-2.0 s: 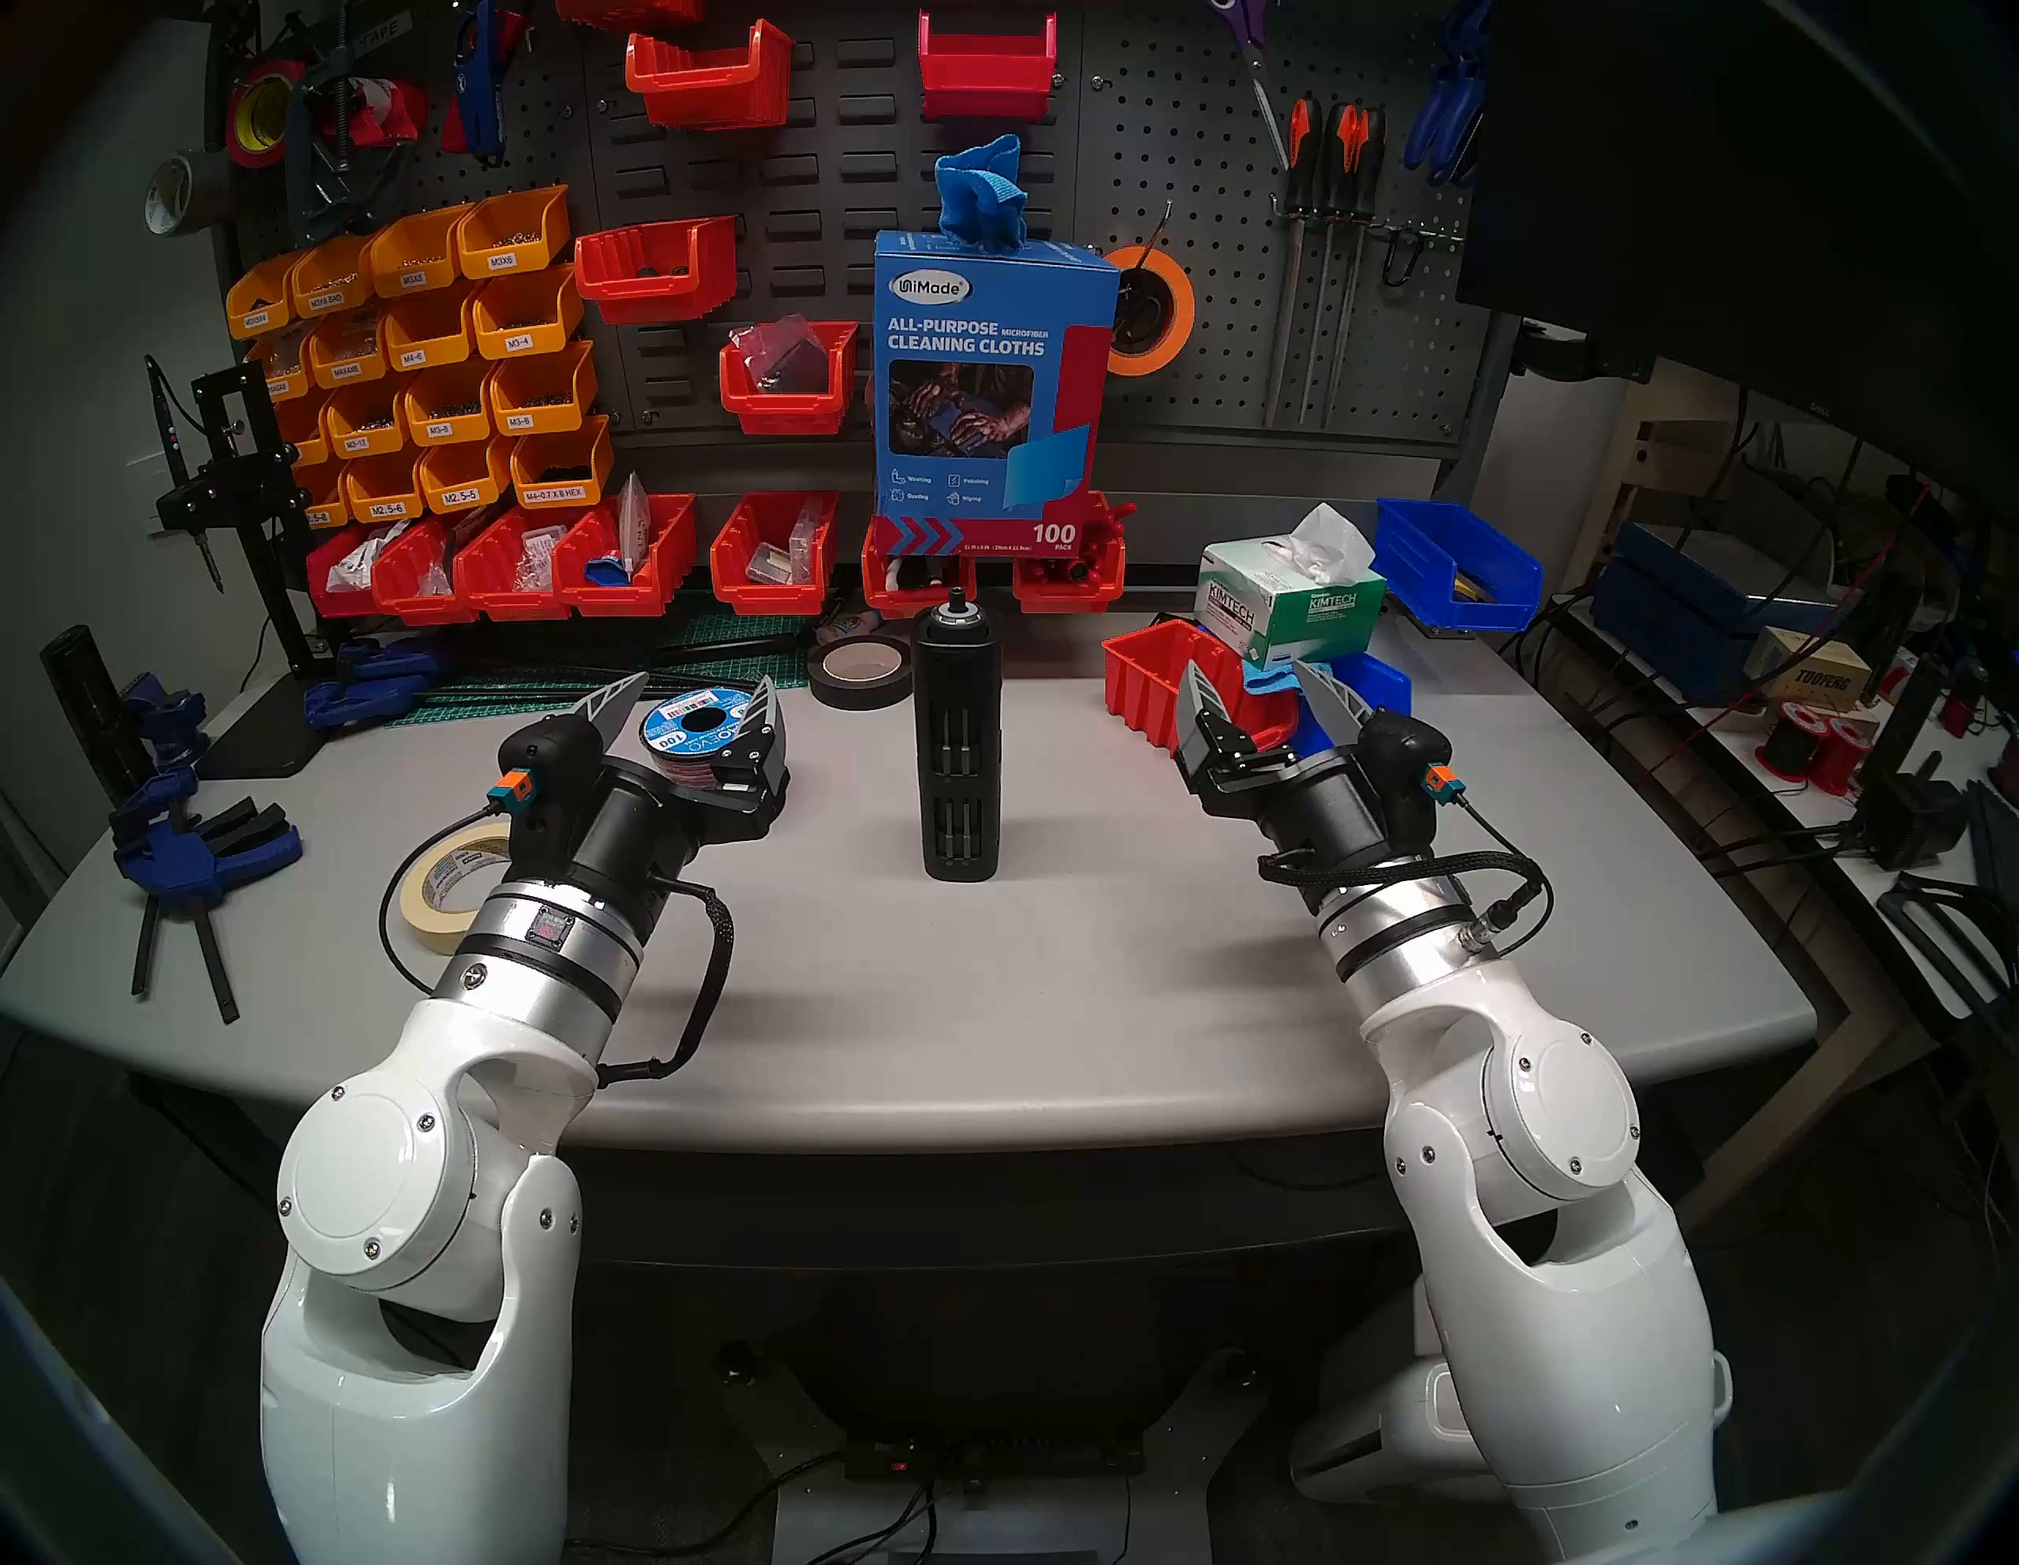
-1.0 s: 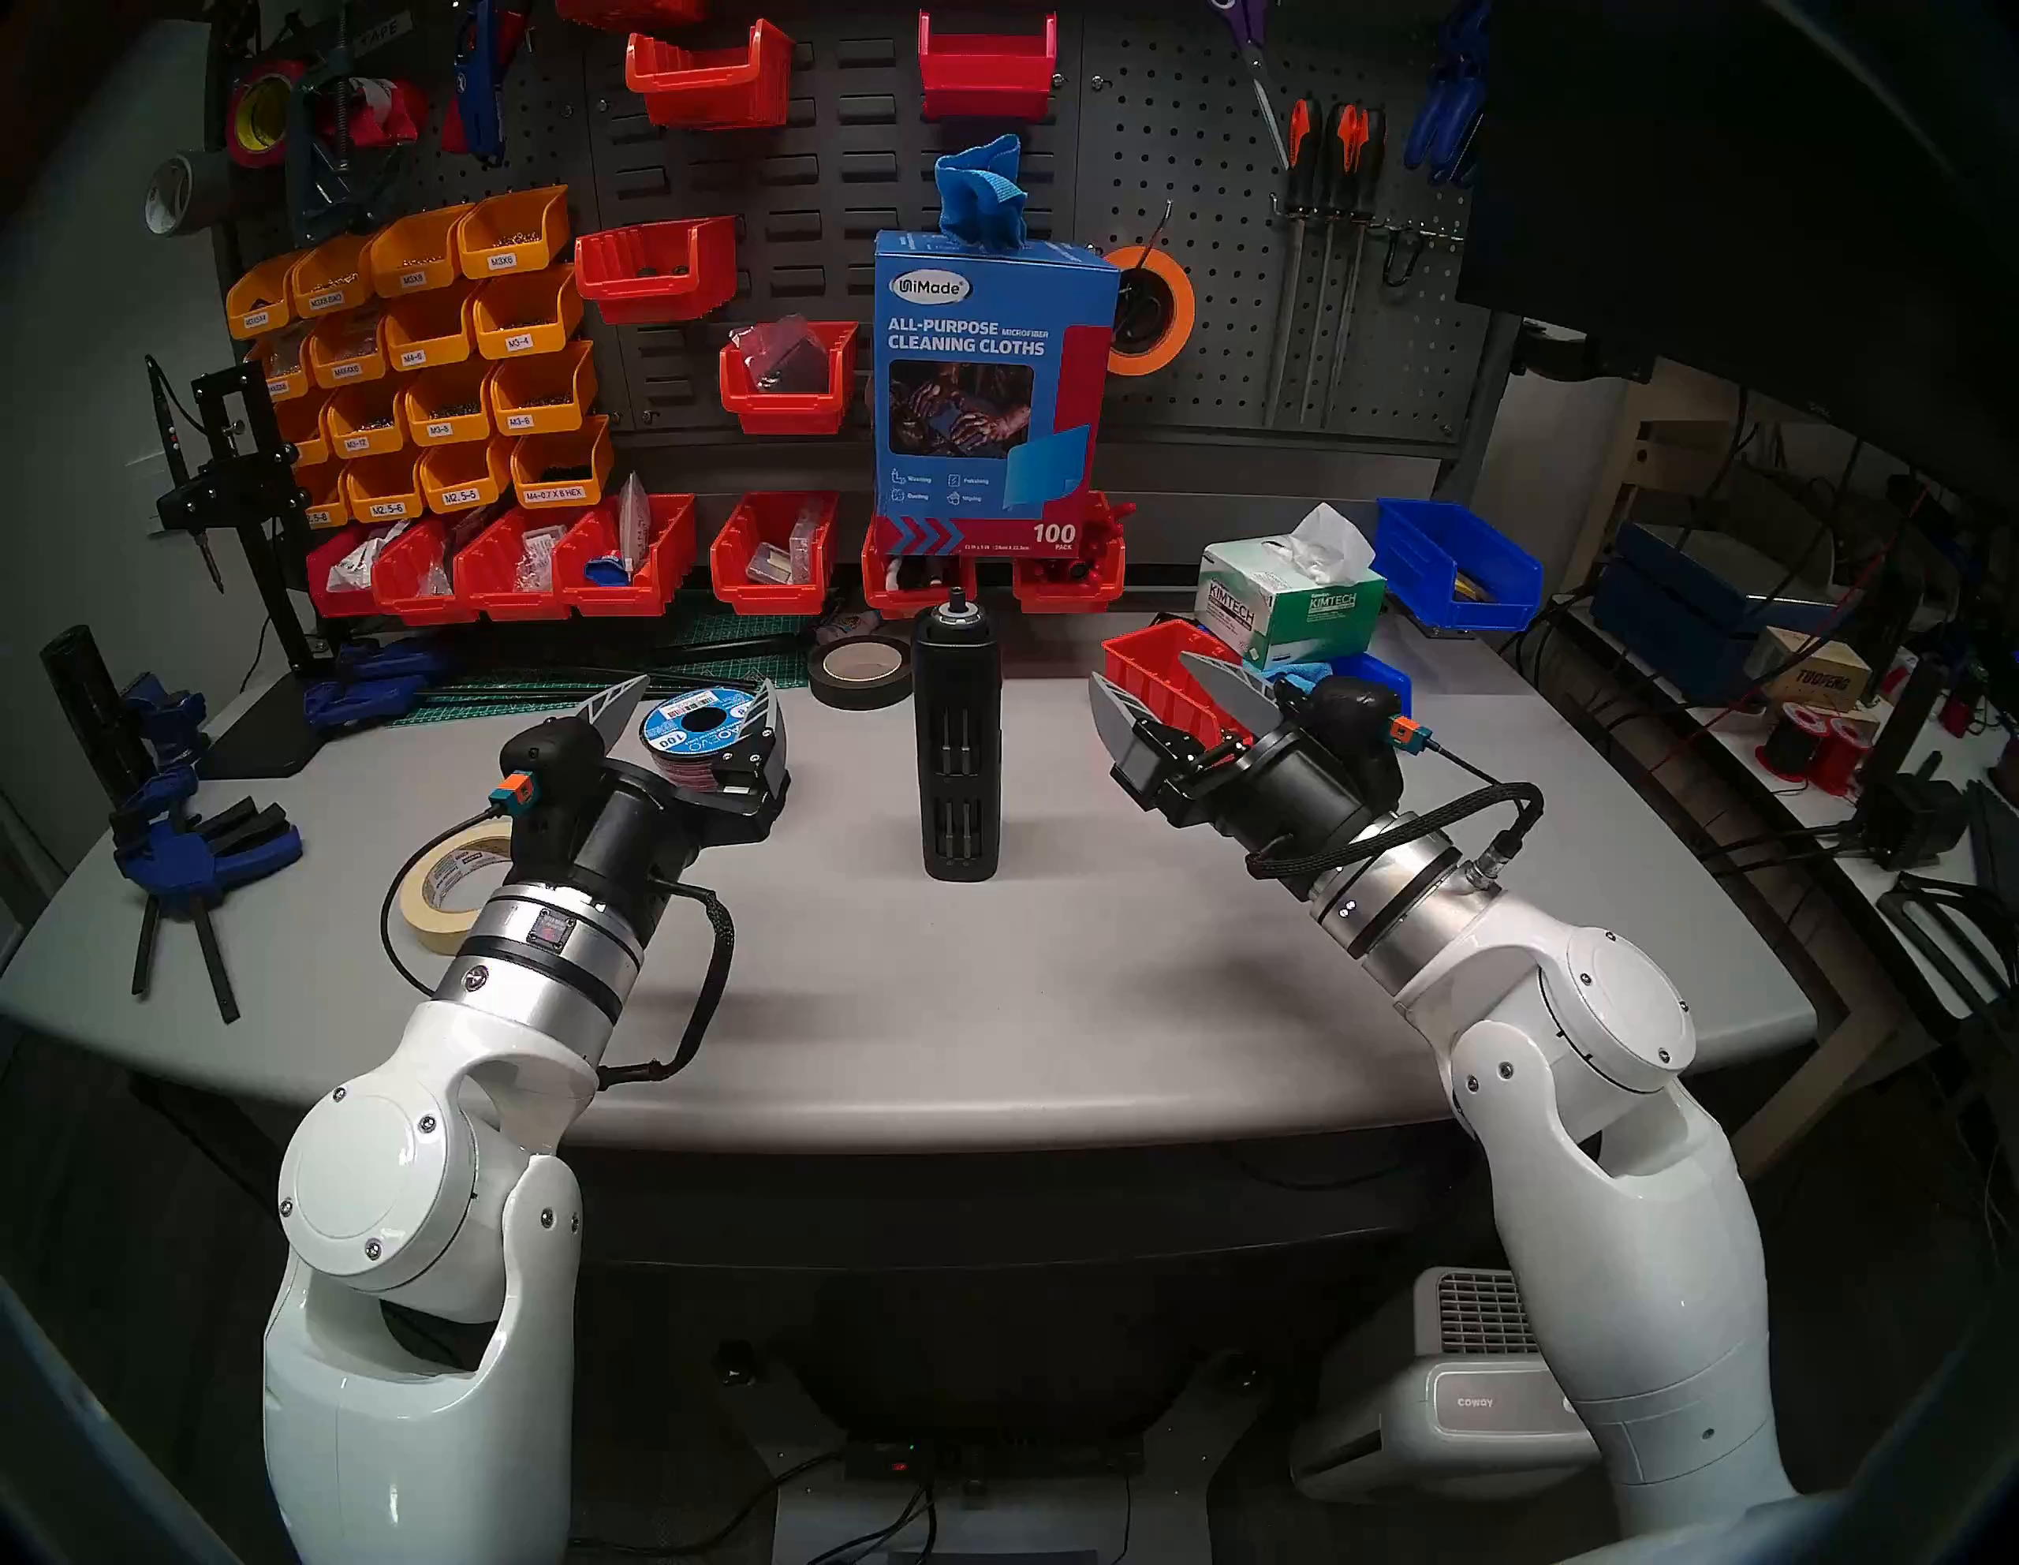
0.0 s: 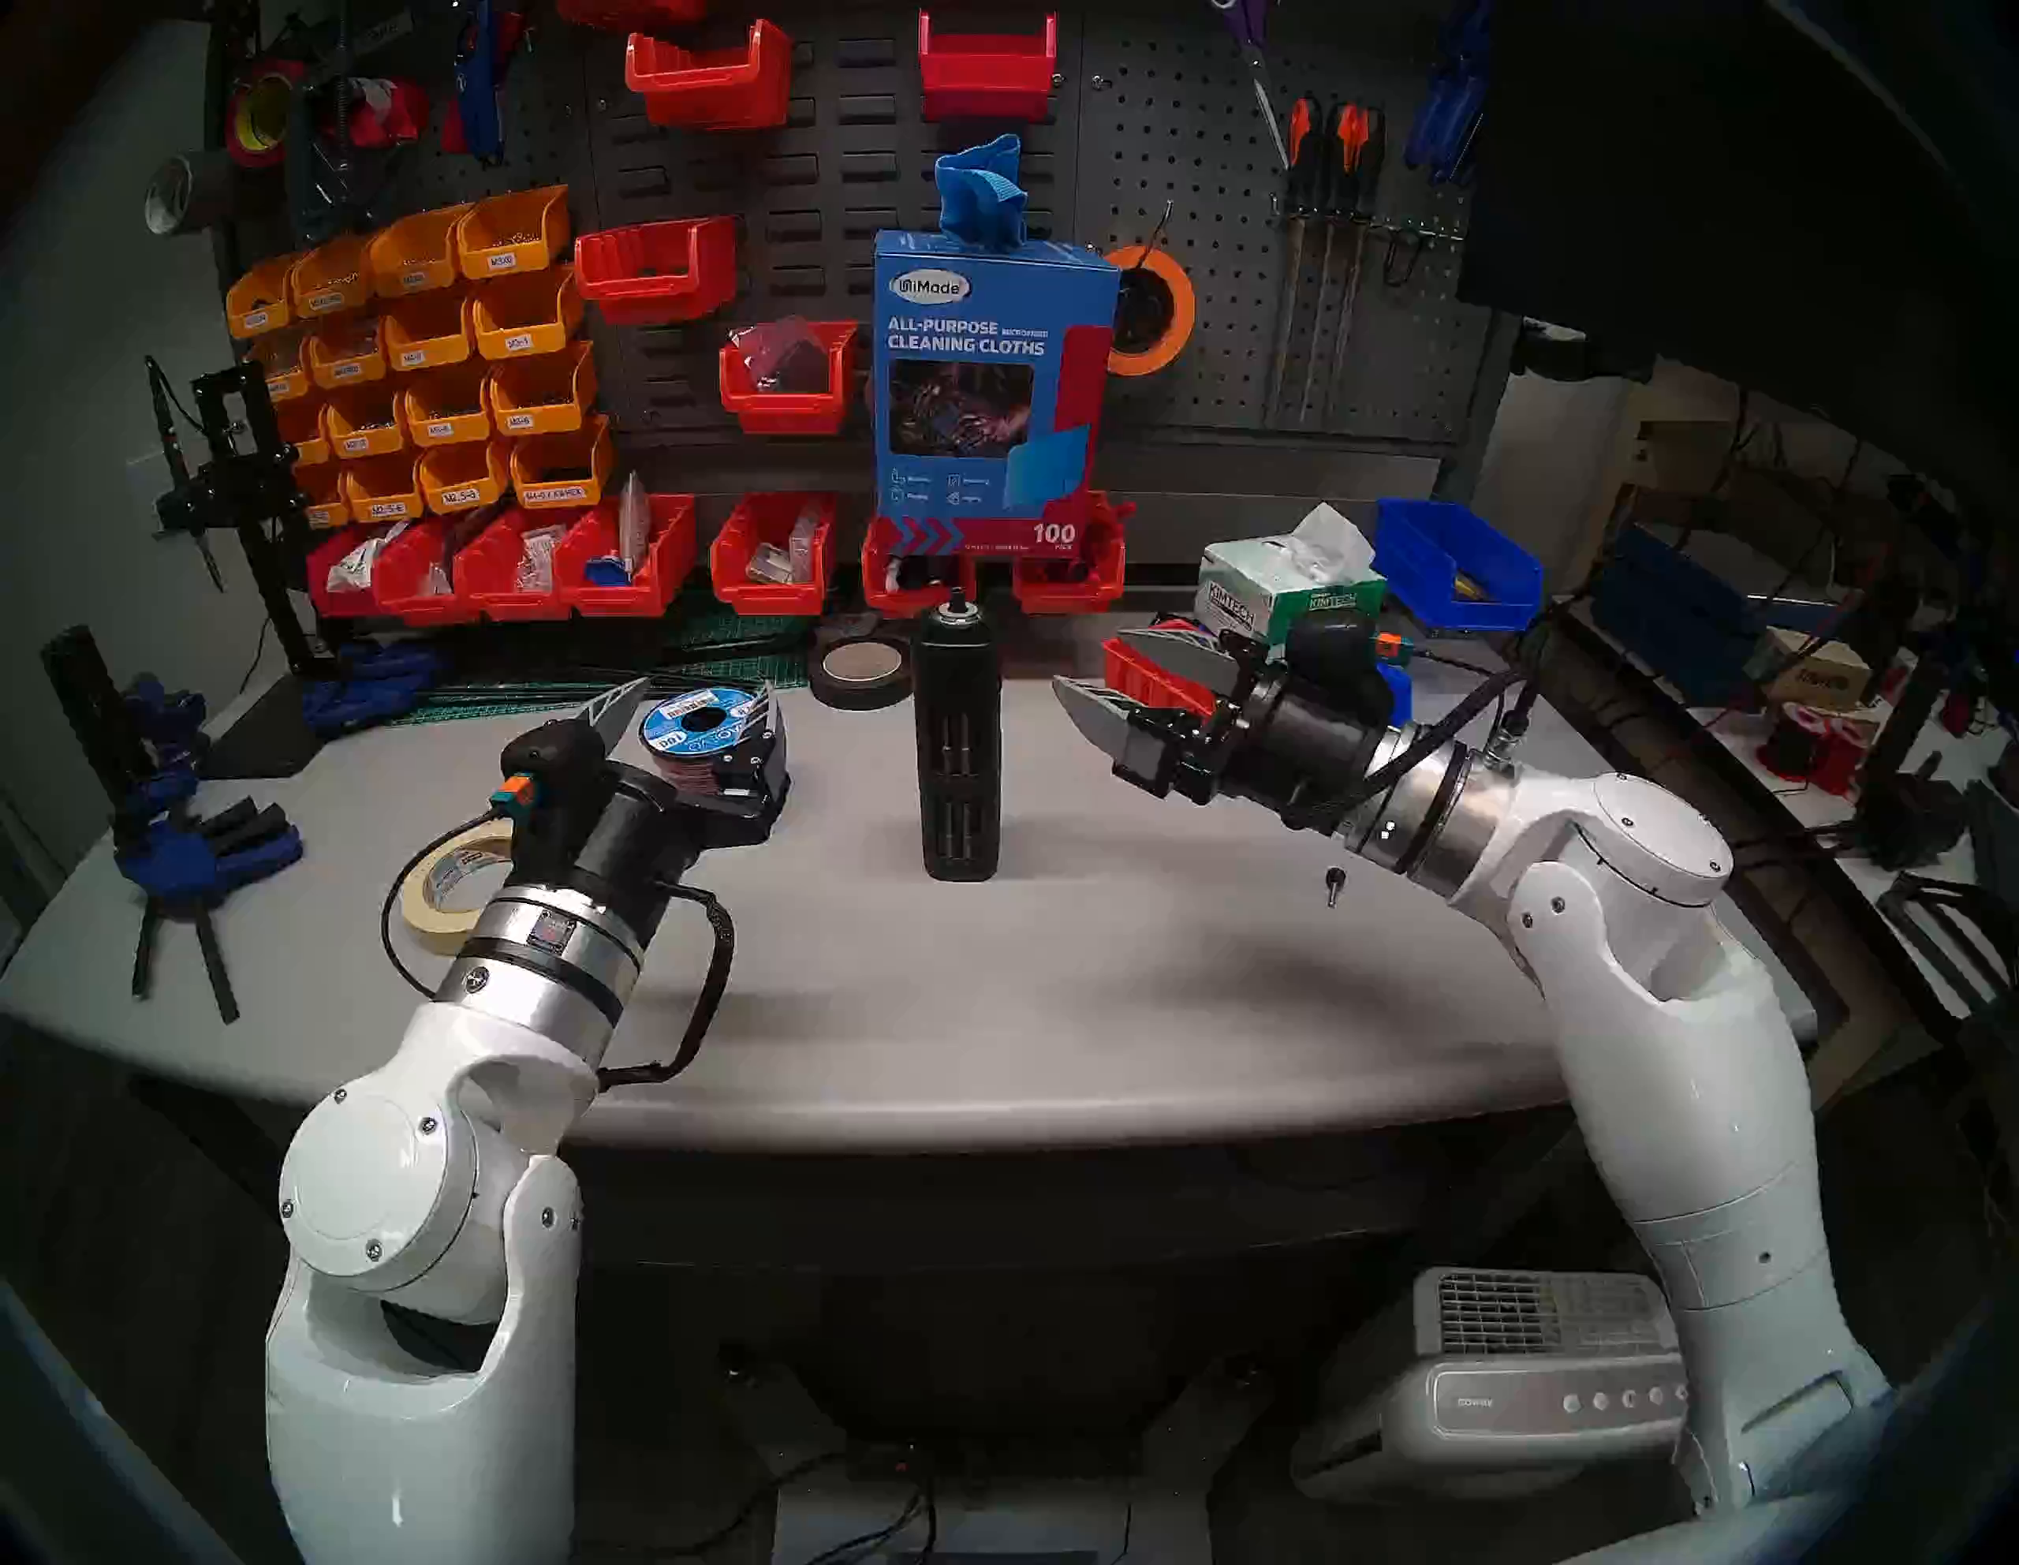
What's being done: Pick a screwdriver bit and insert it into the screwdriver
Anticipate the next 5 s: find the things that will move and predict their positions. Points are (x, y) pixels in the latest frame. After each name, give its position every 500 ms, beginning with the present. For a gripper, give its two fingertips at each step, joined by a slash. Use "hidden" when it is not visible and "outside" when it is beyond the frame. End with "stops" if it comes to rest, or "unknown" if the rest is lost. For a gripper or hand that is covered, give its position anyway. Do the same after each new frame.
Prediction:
black electric screwdriver: (959, 745) (959, 745) (959, 745) (959, 745) (959, 745) (959, 745) (957, 748) (943, 750) (927, 743) (917, 742) (926, 761)
robot's right gripper: (1176, 668)/(1122, 715) (1117, 644)/(1067, 689) (1088, 636)/(1043, 682) (1058, 637)/(1018, 678) (1027, 632)/(996, 671) (987, 636)/(963, 680) (986, 641)/(972, 666) (974, 646)/(953, 672) (966, 635)/(935, 655) (953, 635)/(917, 653) (970, 656)/(928, 675)

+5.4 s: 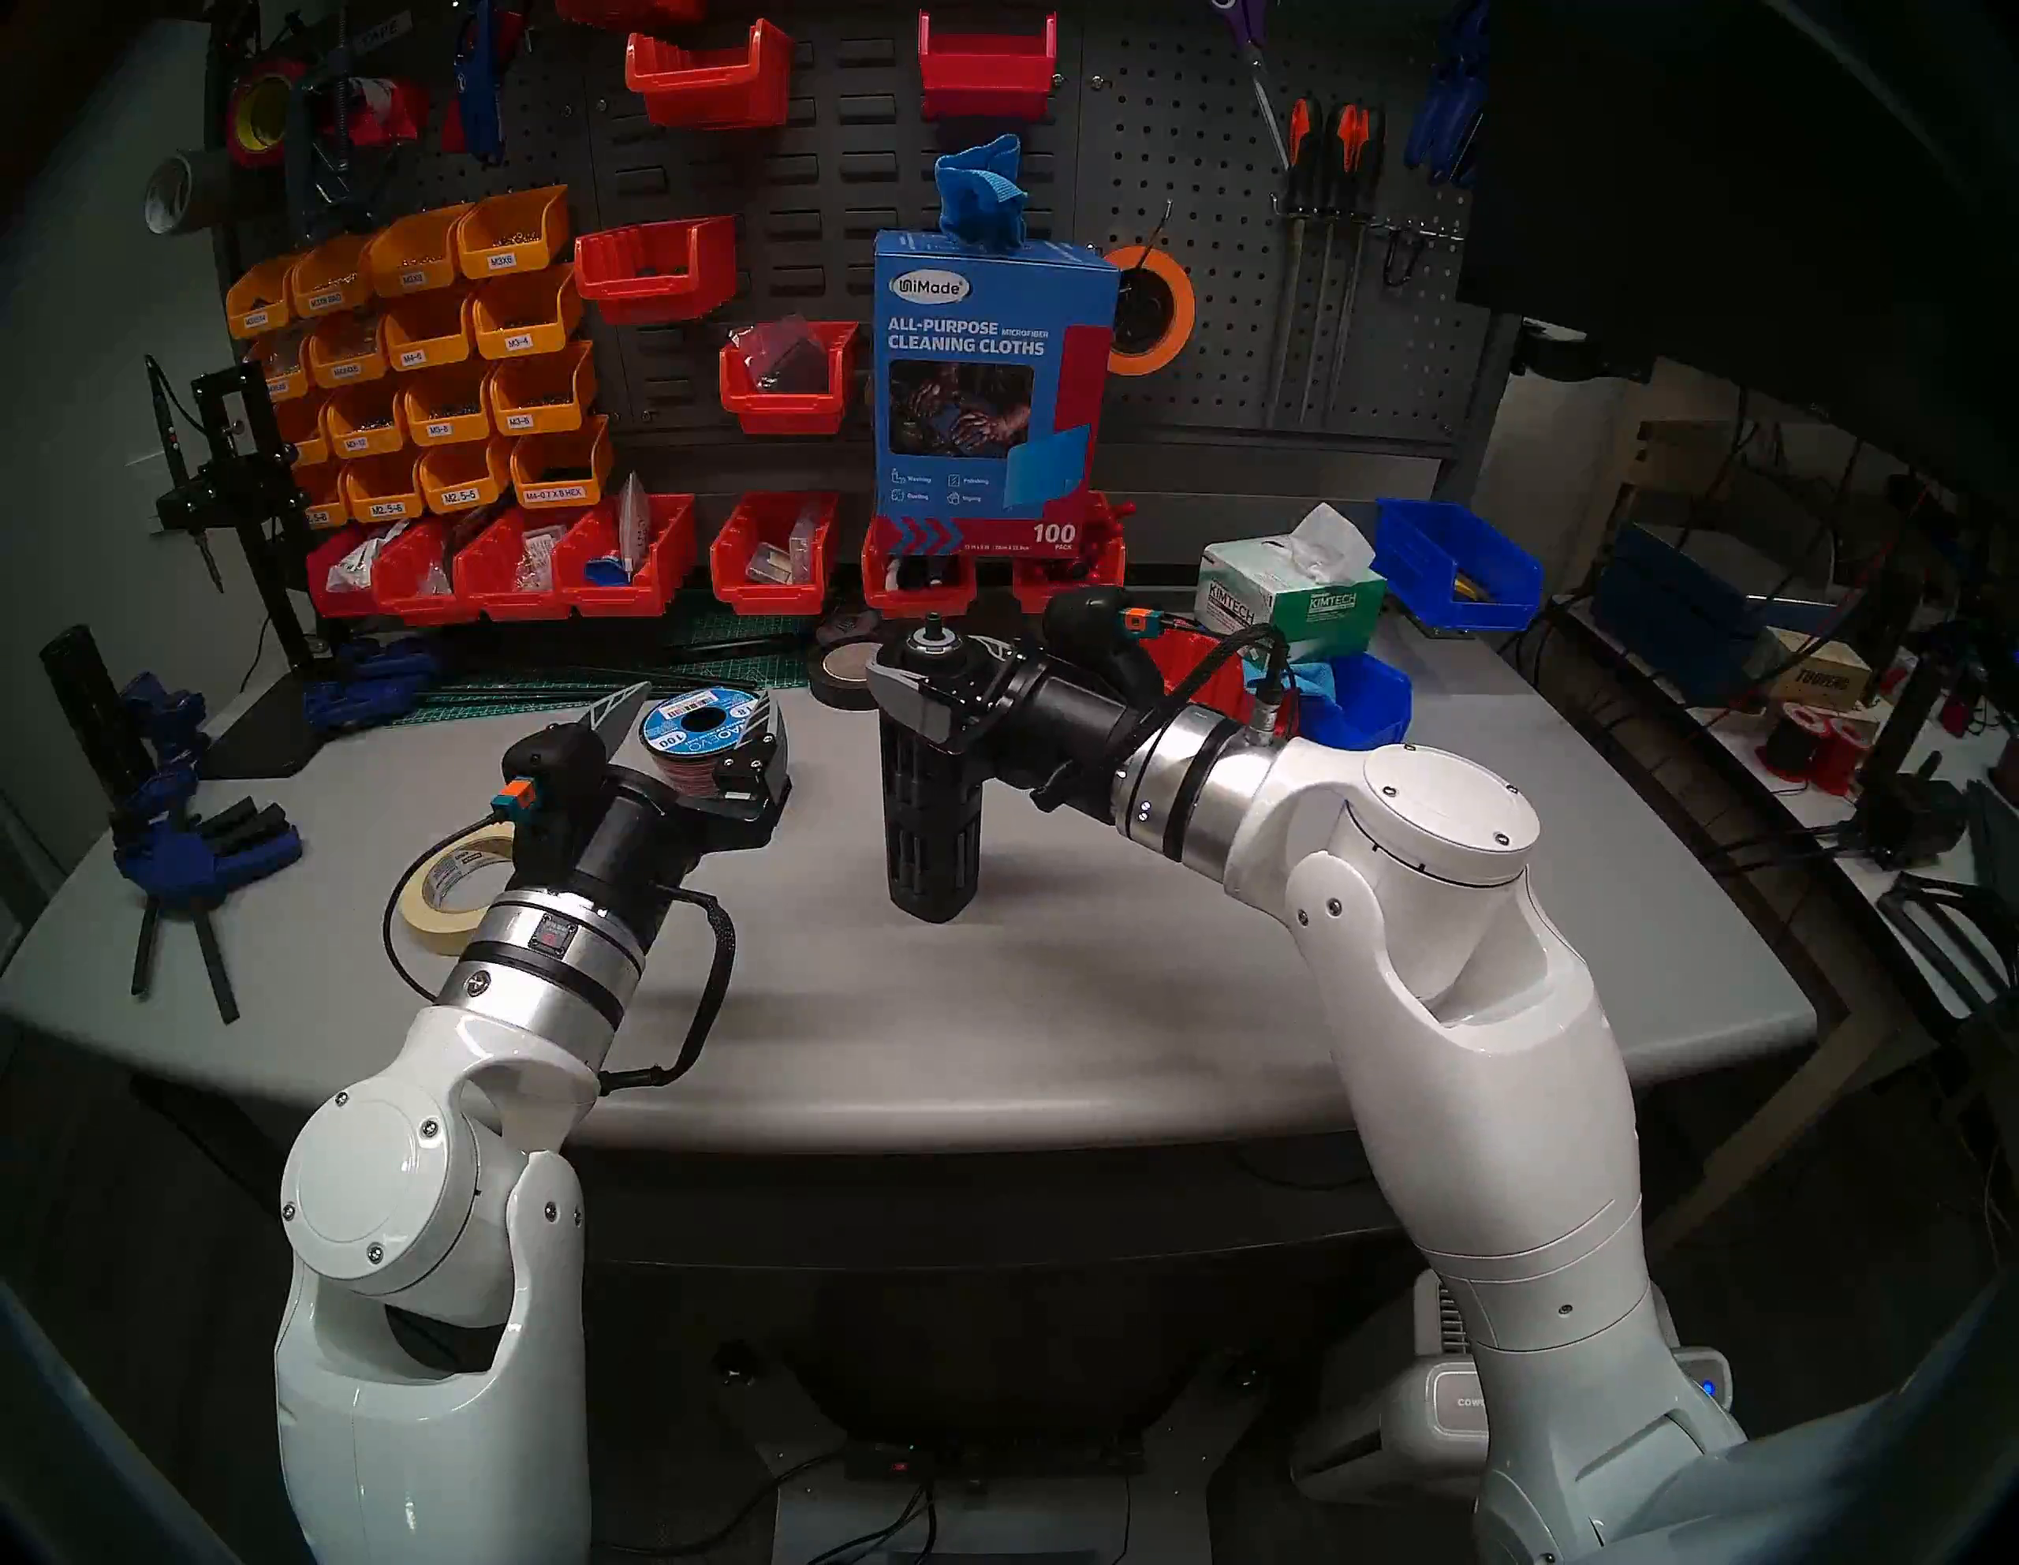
robot's left gripper: (622, 727)/(745, 734) (622, 727)/(745, 734) (625, 725)/(744, 735) (654, 742)/(770, 764) (708, 770)/(818, 798) (751, 782)/(866, 813) (781, 775)/(896, 805) (824, 763)/(885, 778) (848, 769)/(902, 783) stops

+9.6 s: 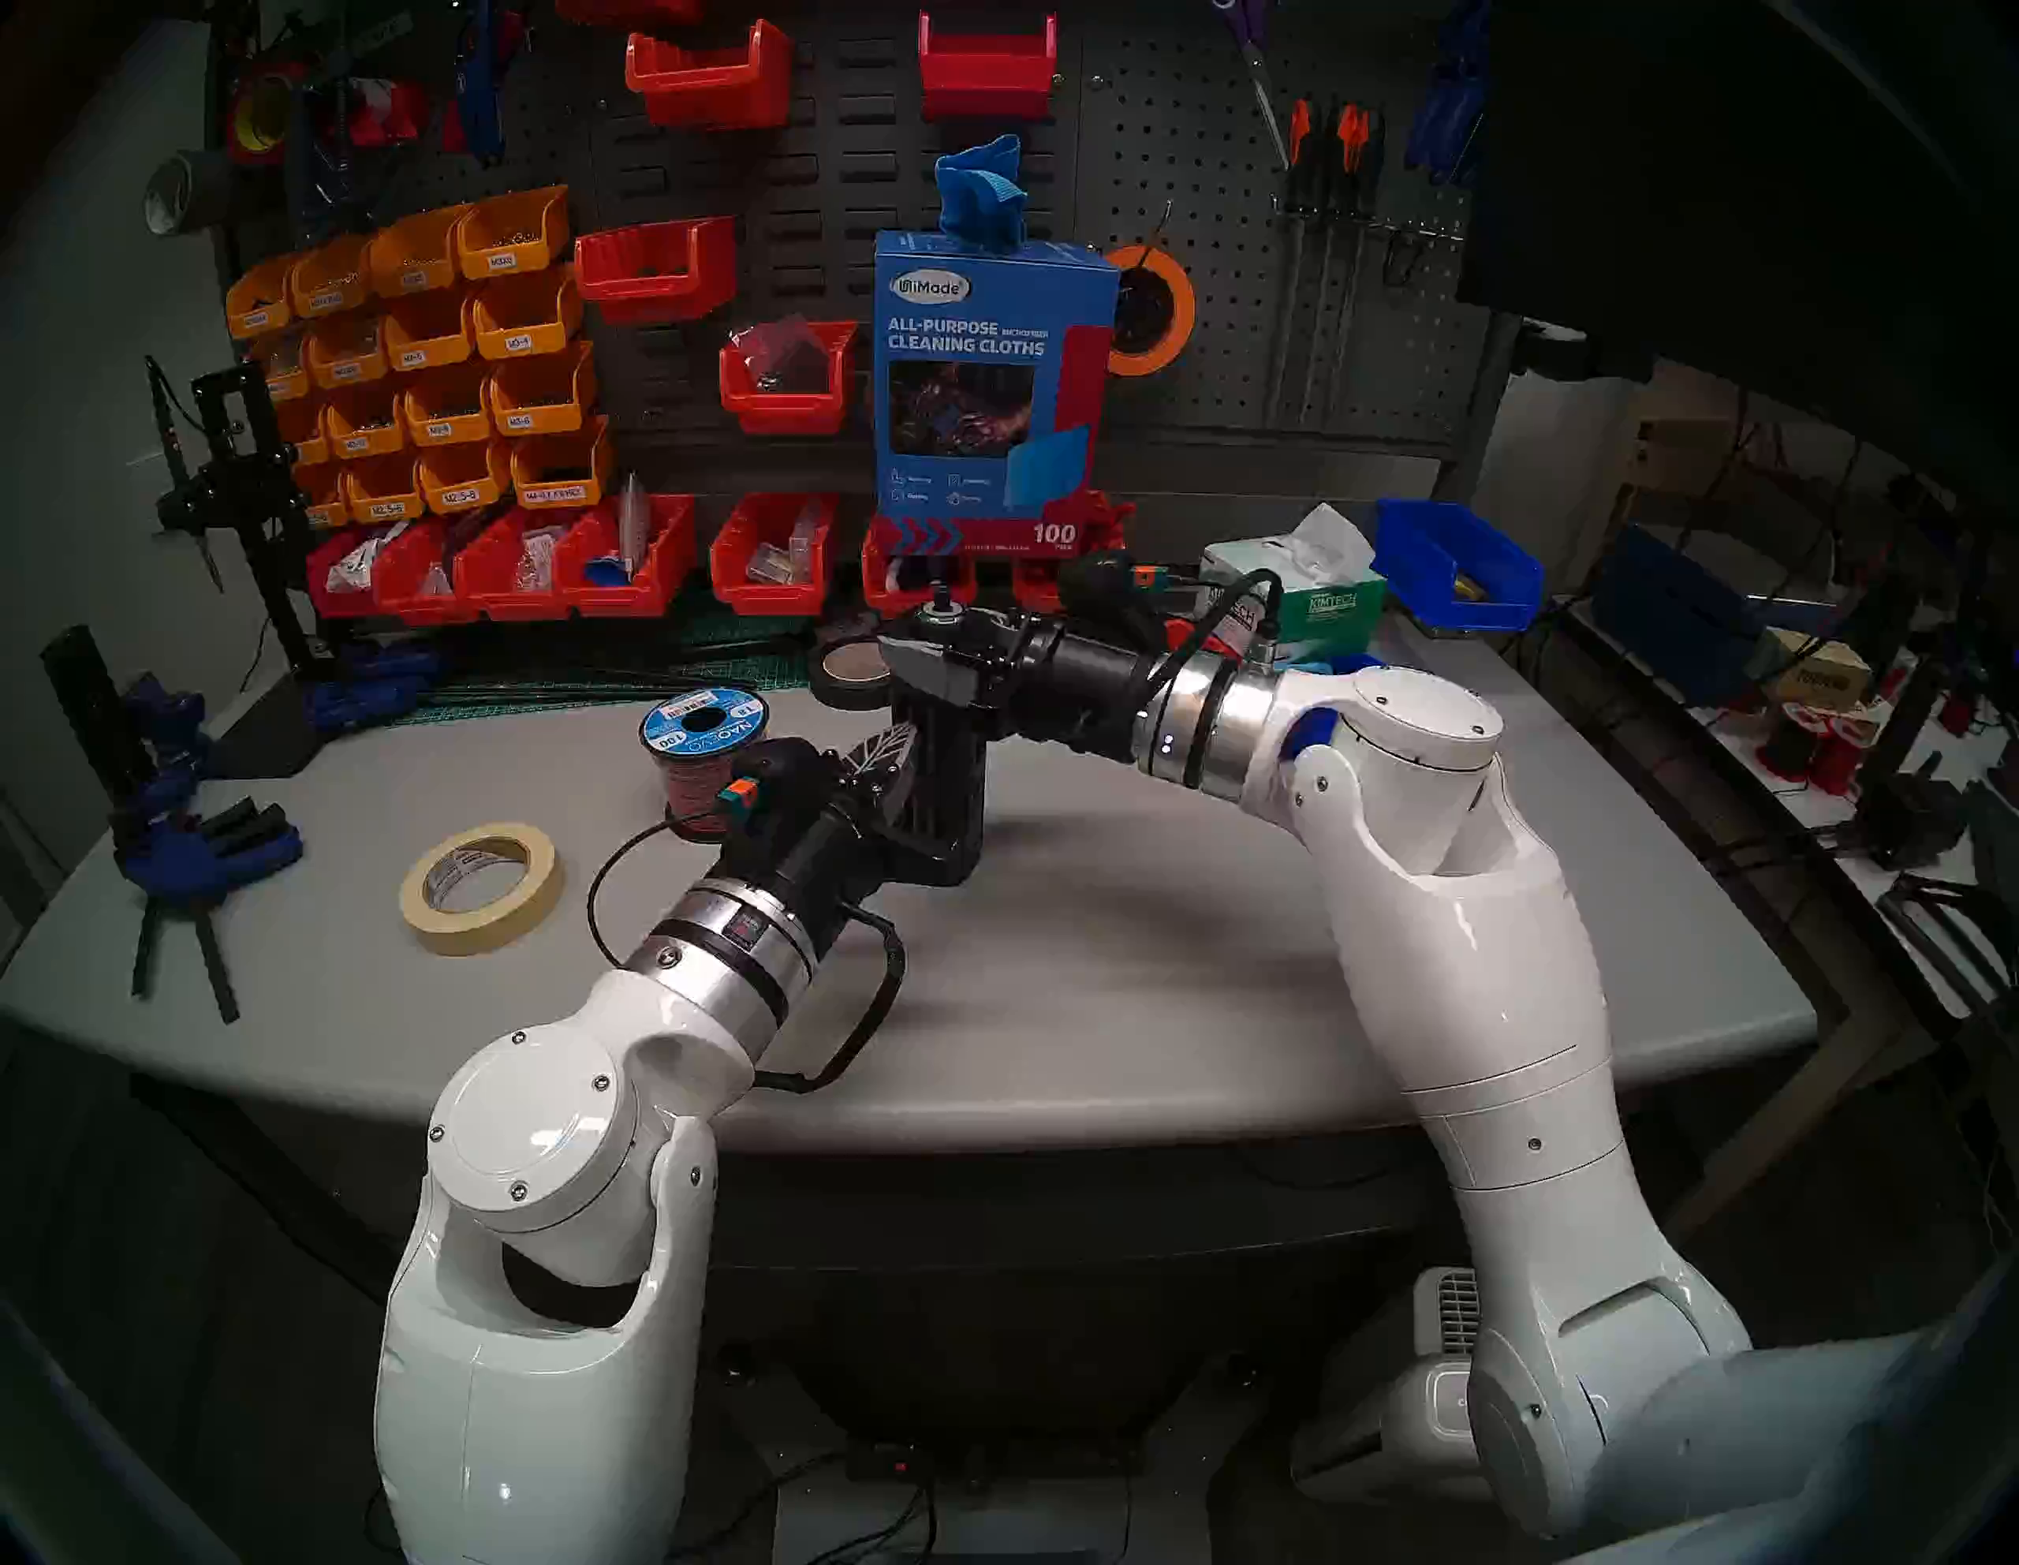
robot's left gripper: (880, 762)/(884, 763) (863, 761)/(868, 762) (856, 787)/(860, 788) (808, 756)/(813, 757) (784, 716)/(788, 716) (766, 633)/(771, 634) (766, 567)/(771, 567) (797, 547)/(802, 547) (824, 553)/(828, 554) (840, 562)/(845, 562) (861, 581)/(865, 582)

